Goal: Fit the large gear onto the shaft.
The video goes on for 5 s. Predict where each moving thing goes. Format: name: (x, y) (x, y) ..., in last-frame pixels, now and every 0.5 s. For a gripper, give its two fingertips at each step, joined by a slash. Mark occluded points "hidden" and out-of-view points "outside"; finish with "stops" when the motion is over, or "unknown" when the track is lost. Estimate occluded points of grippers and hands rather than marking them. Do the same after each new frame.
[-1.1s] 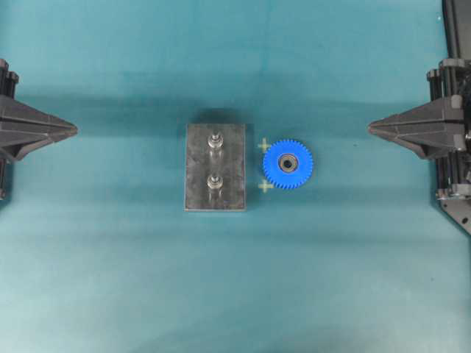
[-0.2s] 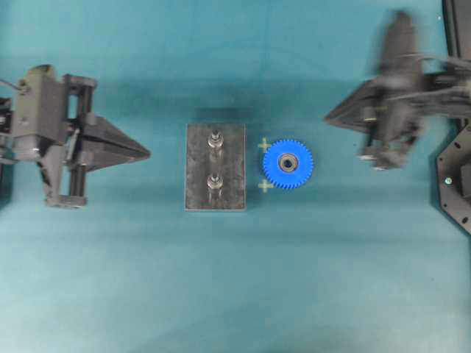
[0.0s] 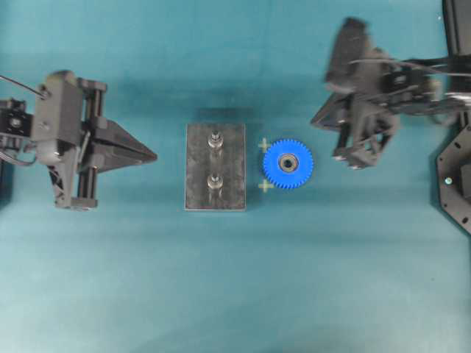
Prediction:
large blue gear: (288, 164) (288, 164) (288, 164) (288, 164) (288, 164) (288, 164) (288, 164) (278, 157) (256, 141) (229, 129) (215, 128)
right gripper: (311, 121)/(311, 124) (299, 133)/(300, 138) (294, 143)/(295, 149) (291, 148)/(292, 156) (288, 153)/(289, 162) (288, 155)/(289, 164) (288, 158)/(288, 166) (278, 152)/(279, 160) (256, 136)/(256, 145) (230, 124)/(229, 133) (215, 123)/(215, 132)

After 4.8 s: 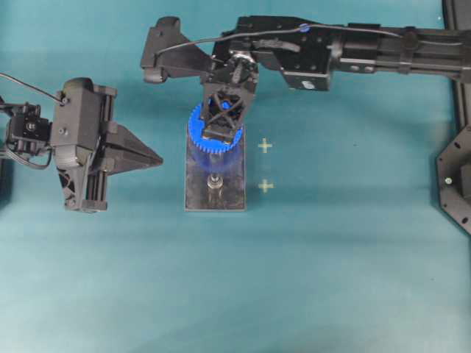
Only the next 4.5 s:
large blue gear: (215, 127) (214, 129) (213, 131) (217, 134) stops
right gripper: (216, 122)/(215, 131) (215, 124)/(214, 132) (214, 126)/(213, 135) (218, 129)/(217, 138) (217, 129)/(216, 138) (214, 128)/(213, 138) (212, 127)/(210, 138) (217, 126)/(215, 137) (224, 125)/(223, 136) (231, 124)/(230, 135)

